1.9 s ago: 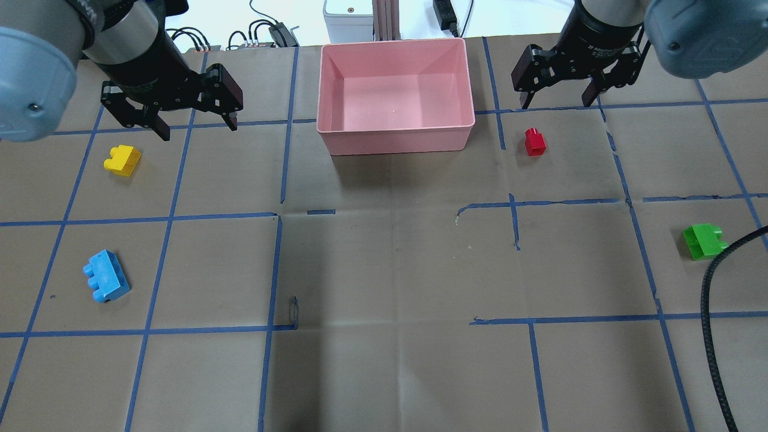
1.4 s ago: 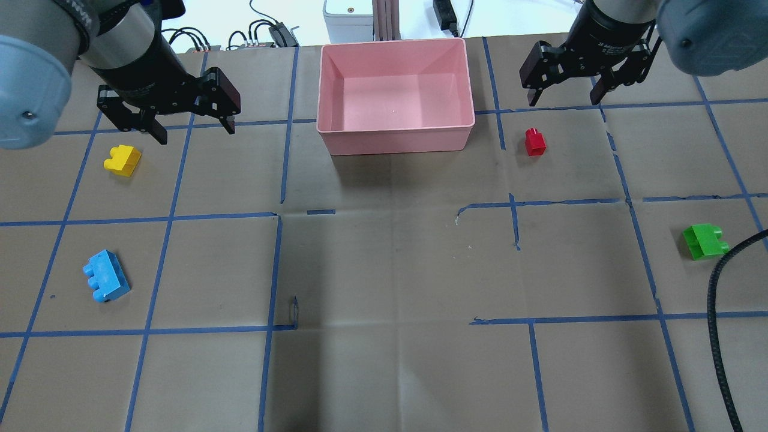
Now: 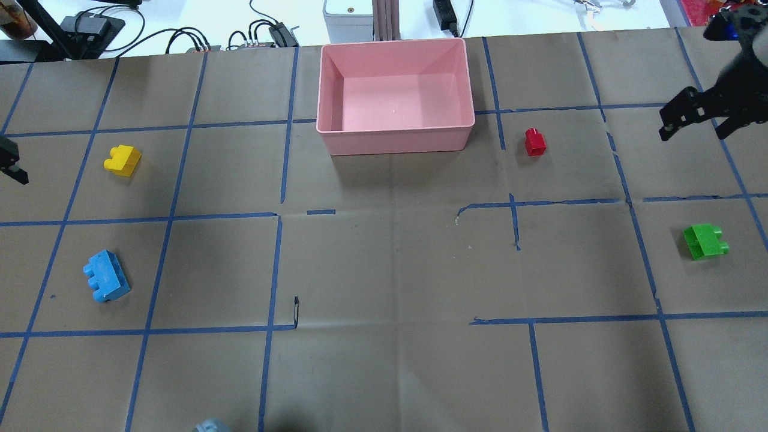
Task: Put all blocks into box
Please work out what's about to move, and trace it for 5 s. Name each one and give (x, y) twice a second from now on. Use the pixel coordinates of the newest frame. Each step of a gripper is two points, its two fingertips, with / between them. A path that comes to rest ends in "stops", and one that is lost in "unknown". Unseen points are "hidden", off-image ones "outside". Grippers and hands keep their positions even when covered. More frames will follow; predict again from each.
blue block: (107, 276) (107, 276) (107, 276) (107, 276) (107, 276) (107, 276) (107, 276) (96, 272) (49, 236) (24, 179) (98, 104)
green block: (704, 241) (704, 241) (704, 241) (706, 239) (707, 237) (613, 177) (512, 112) (423, 73) (404, 73) (405, 125) (407, 125)
robot's left gripper: outside/(22, 206) outside/(40, 229) (25, 272)/(72, 242) (55, 273)/(97, 246) (81, 271)/(120, 247) (90, 277)/(127, 254) (97, 277)/(123, 262) (91, 275)/(117, 260) (27, 228)/(59, 215) (1, 152)/(38, 143) (99, 92)/(131, 87)
robot's right gripper: (678, 165)/(727, 162) (681, 218)/(726, 218) (679, 243)/(722, 243) (681, 245)/(723, 246) (688, 243)/(717, 243) (673, 180)/(704, 175) (509, 121)/(531, 109) (410, 83)/(428, 67) (396, 74)/(418, 53) (418, 69)/(447, 45) (512, 95)/(552, 85)

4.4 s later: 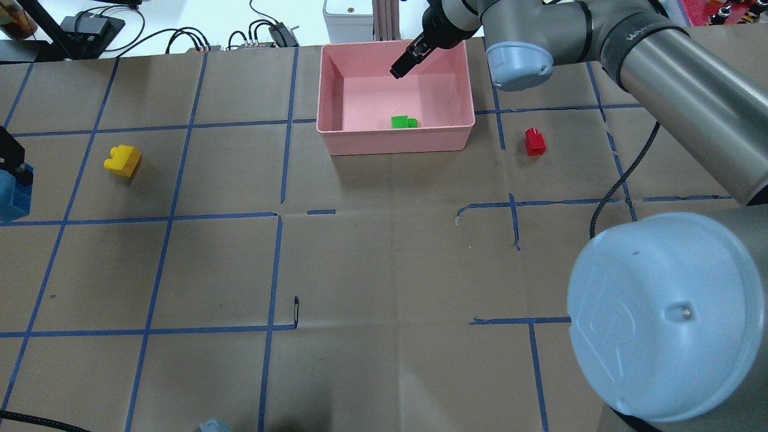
blue block: (11, 193) (88, 110) (176, 75) (314, 54) (371, 84) (379, 95) stops
red block: (535, 142) (535, 142) (535, 142) (535, 142) (535, 142) (536, 139) (539, 119) (507, 76) (397, 58) (388, 104) (385, 108)
robot's left gripper: outside/(33, 153) (77, 104)/(111, 98) (208, 47)/(238, 44) (325, 48)/(354, 44) (358, 77)/(383, 75) (344, 55)/(384, 52) (261, 26)/(306, 20) (132, 56)/(178, 51) (50, 97)/(91, 95) (93, 130)/(125, 131) (115, 153)/(144, 159)
robot's right gripper: (406, 70)/(434, 46) (502, 86)/(541, 74) (527, 127)/(566, 123) (520, 145)/(556, 141) (519, 148)/(552, 145) (527, 150)/(542, 149) (538, 124)/(554, 123) (481, 72)/(497, 67) (395, 60)/(407, 52) (385, 69)/(412, 49) (414, 71)/(450, 50)

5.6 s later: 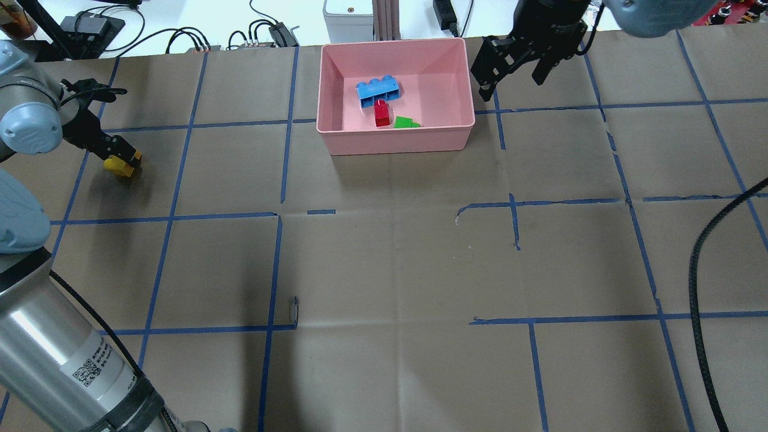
yellow block: (122, 160) (111, 158) (88, 122) (100, 81) (241, 58) (314, 49) (354, 78) (349, 87) stops
robot's left gripper: (109, 159)/(135, 164) (101, 158)/(122, 163) (62, 123)/(86, 129) (84, 86)/(113, 86) (228, 62)/(257, 52) (333, 70)/(356, 57) (342, 77)/(372, 62) (319, 57)/(359, 41) (248, 70)/(297, 58) (189, 119)/(246, 110) (183, 139)/(241, 131)
robot's right gripper: (499, 108)/(554, 95) (551, 184)/(624, 177) (554, 196)/(626, 192) (549, 182)/(621, 178) stops

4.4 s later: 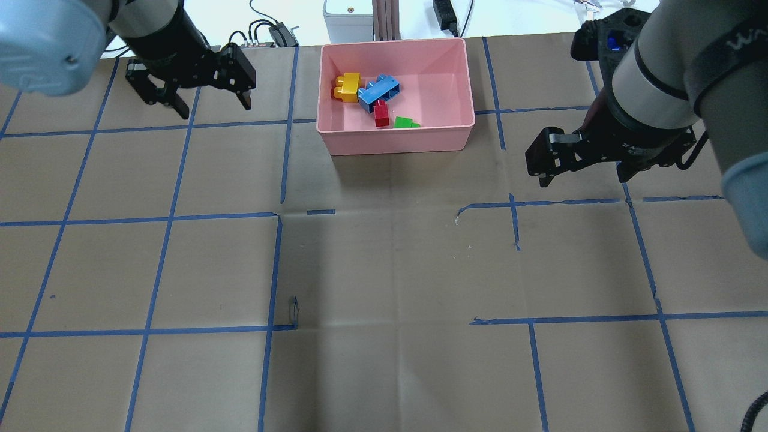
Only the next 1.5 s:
robot's left gripper: (195, 112)/(250, 103) (182, 138)/(241, 129) (181, 143)/(240, 135) (178, 143)/(238, 137)

